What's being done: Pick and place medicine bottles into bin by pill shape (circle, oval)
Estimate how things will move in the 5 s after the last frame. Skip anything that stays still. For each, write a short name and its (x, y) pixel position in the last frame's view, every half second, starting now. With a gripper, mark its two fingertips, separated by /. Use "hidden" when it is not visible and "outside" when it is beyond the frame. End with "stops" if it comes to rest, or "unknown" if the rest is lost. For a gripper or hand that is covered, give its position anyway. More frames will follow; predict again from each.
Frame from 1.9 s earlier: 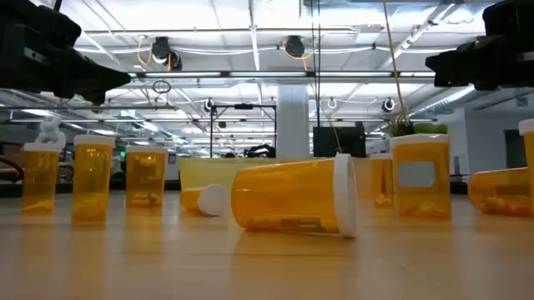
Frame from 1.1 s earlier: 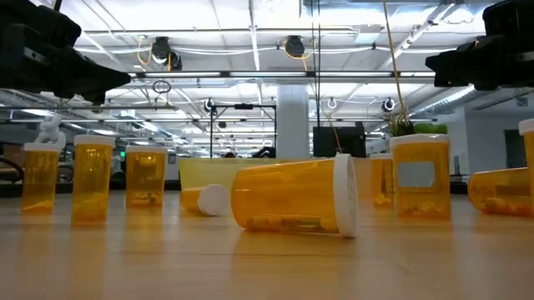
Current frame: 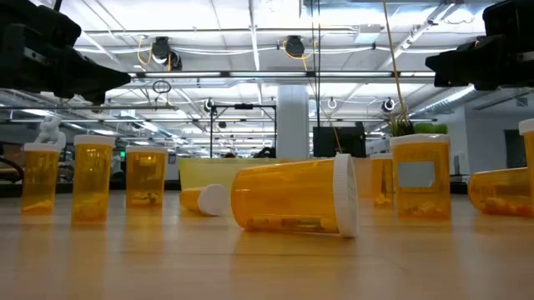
robot's left gripper: (130, 80)/(130, 80) (130, 80)/(130, 80) (130, 80)/(130, 80) (130, 80)/(130, 80) (131, 75)/(130, 75) (135, 34)/(135, 33) outside outside outside outside outside
robot's right gripper: (428, 88)/(428, 88) (428, 88)/(428, 88) (428, 88)/(428, 88) (427, 88)/(427, 88) (427, 88)/(427, 88) (427, 88)/(427, 88) (426, 69)/(426, 69) (426, 67)/(426, 67) (427, 44)/(427, 44) outside outside

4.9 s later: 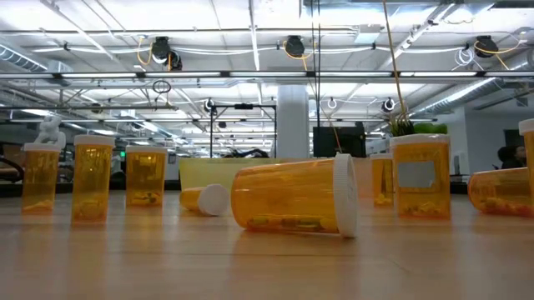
robot's left gripper: outside outside outside outside outside (183, 19)/(184, 16) (153, 86)/(173, 69) (136, 129)/(170, 118) (133, 156)/(164, 154) (137, 155)/(161, 153) (140, 155)/(158, 154)

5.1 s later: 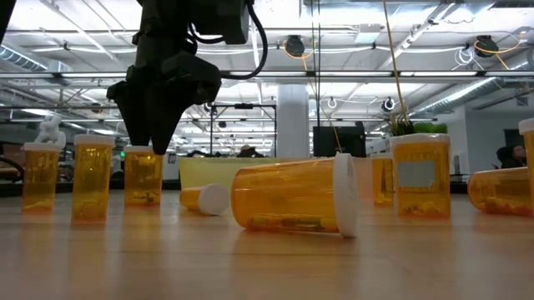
amber pill bottle with white cap: (143, 177) (157, 151) (170, 125) (200, 90) (211, 72) (219, 74) (223, 108) (225, 135) hidden hidden hidden
robot's left gripper: (140, 155)/(157, 154) (139, 148)/(157, 145) (157, 117)/(178, 108) (188, 83)/(208, 71) (209, 60)/(224, 47) (207, 64)/(218, 55) (220, 92)/(230, 87) (223, 133)/(231, 131) (222, 152)/(230, 152) (220, 162)/(227, 163) (221, 161)/(230, 164)
robot's right gripper: outside outside outside outside outside outside stops

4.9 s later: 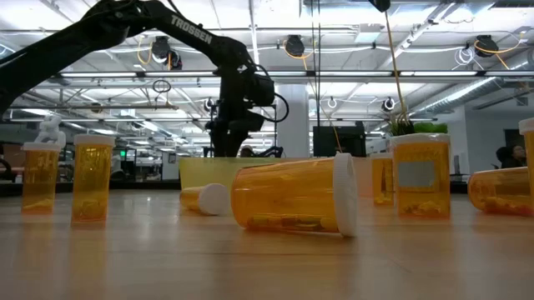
robot's left gripper: (222, 161)/(231, 164) (219, 143)/(229, 144) (226, 92)/(242, 86) (237, 60)/(265, 43) (248, 93)/(290, 77) (245, 144)/(302, 135) (251, 180)/(304, 177) (256, 189)/(290, 189) (270, 178)/(296, 174) (294, 63)/(316, 45) outside
robot's right gripper: (326, 1)/(326, 1) (328, 2)/(328, 2) outside outside outside outside outside outside outside outside outside

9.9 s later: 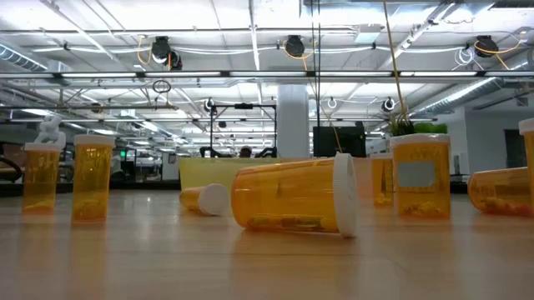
amber pill bottle with white cap: hidden hidden hidden (298, 4) (293, 18) (291, 23) (291, 24) (291, 22) (288, 20) (286, 17) (282, 22)
robot's left gripper: outside outside outside (278, 13)/outside (266, 36)/outside (268, 39)/(290, 10) (272, 33)/(287, 13) (273, 31)/(290, 8) (273, 30)/(292, 1) (275, 27)/(289, 5) (274, 32)/(287, 11)
robot's right gripper: outside outside outside (302, 13)/(305, 28) (296, 38)/(300, 51) (296, 41)/(300, 53) (296, 41)/(300, 54) (296, 41)/(300, 53) (290, 34)/(294, 47) (290, 34)/(294, 47) (315, 36)/(323, 63)

